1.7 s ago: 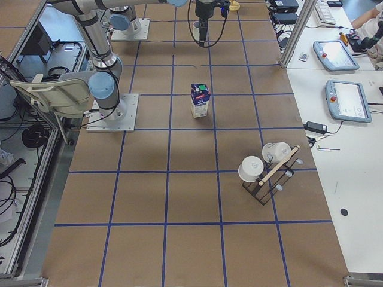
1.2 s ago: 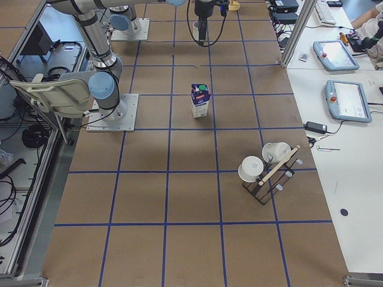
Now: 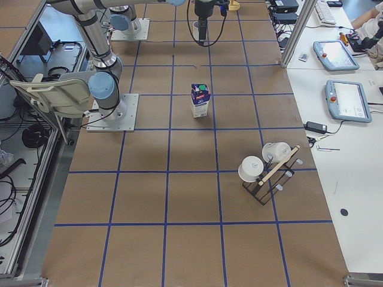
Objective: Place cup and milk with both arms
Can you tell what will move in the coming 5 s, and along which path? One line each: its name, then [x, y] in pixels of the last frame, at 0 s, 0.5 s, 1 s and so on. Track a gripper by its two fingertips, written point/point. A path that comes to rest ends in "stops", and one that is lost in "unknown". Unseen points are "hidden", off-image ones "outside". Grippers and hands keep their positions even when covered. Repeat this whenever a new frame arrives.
robot's left gripper: outside outside outside [204, 2]/[204, 9] [198, 20]/[196, 27] [197, 25]/[195, 31] [196, 29]/[196, 30] [206, 28]/[206, 29] [200, 43]/[200, 43] [181, 55]/[181, 56] [182, 56]/[181, 58]
robot's right gripper: [201, 34]/[201, 45] [201, 34]/[201, 45] [201, 34]/[201, 45] [201, 34]/[201, 45] [202, 35]/[203, 47] [205, 45]/[209, 57] [207, 63]/[213, 75] [205, 74]/[211, 86] [203, 80]/[208, 92] [199, 82]/[205, 94] [198, 87]/[203, 99]

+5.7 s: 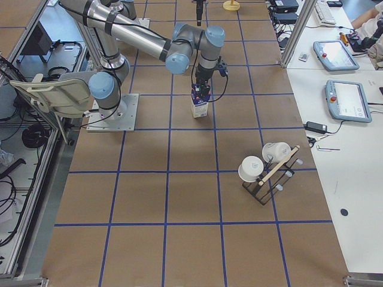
milk carton: [200, 100] [203, 96] [205, 92] [204, 86] [198, 77] [192, 68] [189, 63] stops
robot's left gripper: [199, 21]/[199, 29] outside outside stops
robot's right gripper: [197, 87]/[201, 98] [199, 88]/[202, 95] [204, 85]/[205, 90] [205, 69]/[206, 74] [200, 54]/[200, 59] [193, 49]/[193, 54] [188, 51]/[188, 55] stops

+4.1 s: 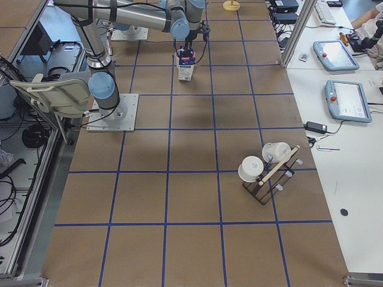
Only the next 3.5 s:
robot's right gripper: [186, 52]/[186, 57] [187, 52]/[187, 57] [187, 51]/[187, 55] [188, 49]/[188, 57] [192, 42]/[192, 53] [199, 40]/[199, 51] stops

